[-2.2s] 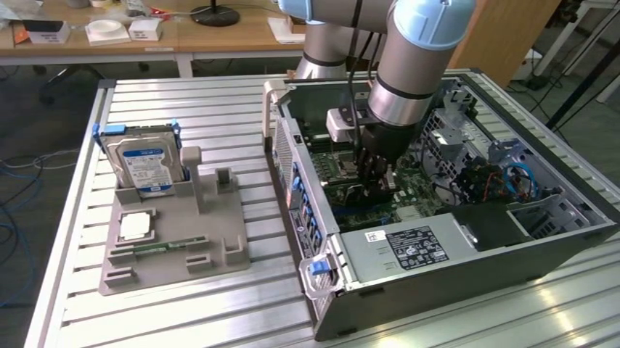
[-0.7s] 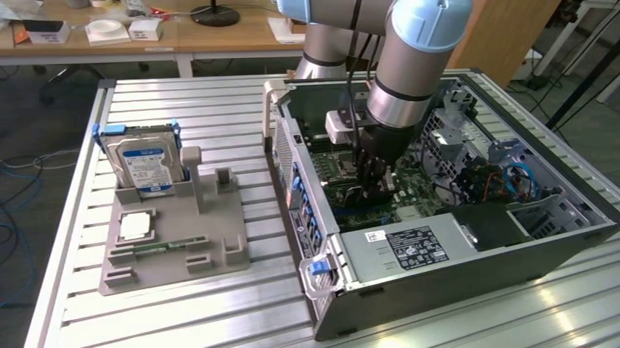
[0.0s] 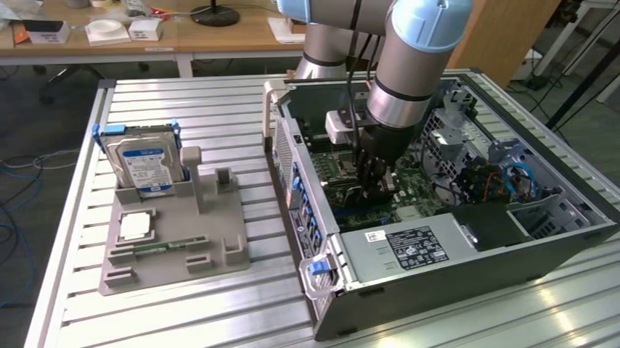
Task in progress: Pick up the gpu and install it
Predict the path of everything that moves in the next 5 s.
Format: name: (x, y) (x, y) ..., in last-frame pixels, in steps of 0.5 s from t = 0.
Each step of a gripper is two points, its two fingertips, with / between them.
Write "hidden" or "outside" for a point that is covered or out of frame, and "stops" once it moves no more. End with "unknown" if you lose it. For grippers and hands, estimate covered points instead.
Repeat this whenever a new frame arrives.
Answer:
gripper: (359, 194)/(362, 201) (359, 194)/(362, 202) (358, 195)/(362, 202) (358, 196)/(361, 203) (358, 196)/(361, 203) (358, 196)/(361, 203) (357, 194)/(362, 205) (356, 190)/(364, 208) (358, 184)/(366, 203) (361, 176)/(369, 195) (361, 173)/(370, 192)

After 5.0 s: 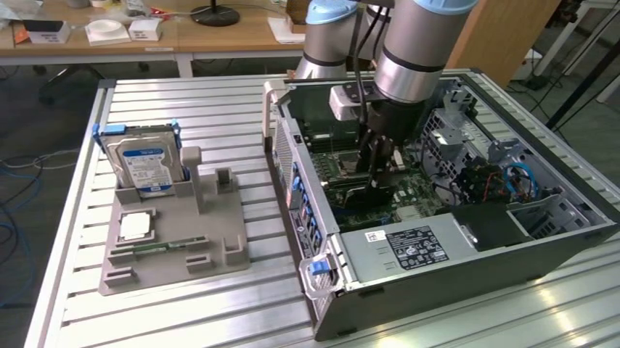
gripper: (361, 173)/(370, 192) (363, 177)/(368, 189) (364, 181)/(366, 185) (365, 183)/(365, 183) (365, 183)/(365, 183) (365, 183)/(365, 183) (365, 184)/(365, 184) (364, 186)/(364, 187) stops

